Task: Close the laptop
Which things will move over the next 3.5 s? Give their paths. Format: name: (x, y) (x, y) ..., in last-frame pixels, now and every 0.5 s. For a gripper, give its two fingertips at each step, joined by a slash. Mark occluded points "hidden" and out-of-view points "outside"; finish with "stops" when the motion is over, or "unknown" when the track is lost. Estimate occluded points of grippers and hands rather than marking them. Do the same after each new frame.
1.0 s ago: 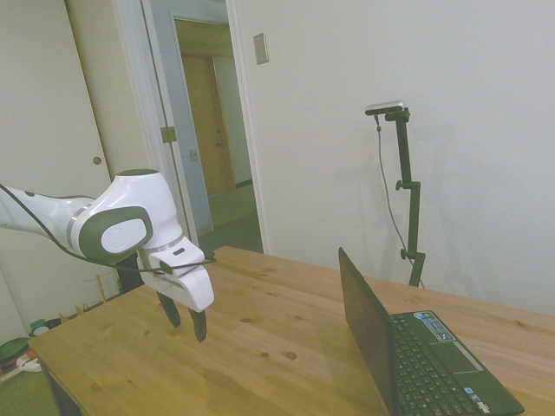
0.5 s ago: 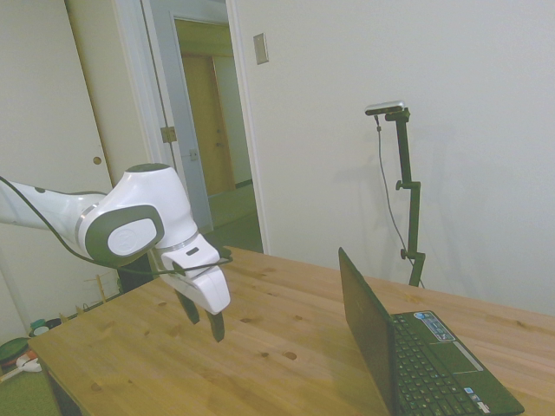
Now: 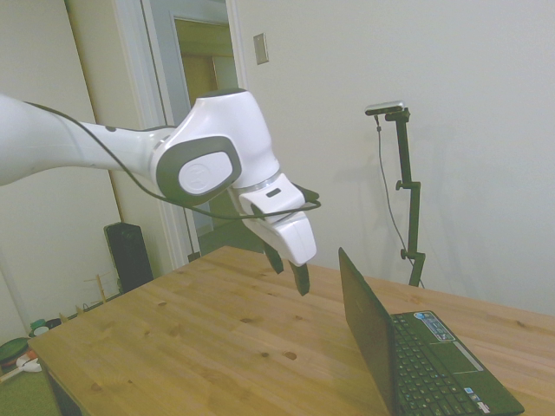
black laptop: (415, 350) (415, 350) (415, 350) (415, 350) (417, 349) (425, 349) (432, 357) (433, 360)
gripper: (300, 291)/(277, 271) (330, 286)/(308, 265) (331, 281)/(316, 265) (332, 283)/(329, 279) (371, 293)/(371, 293) (429, 312)/(429, 312) (452, 337)/(452, 337) (438, 318)/(438, 318)

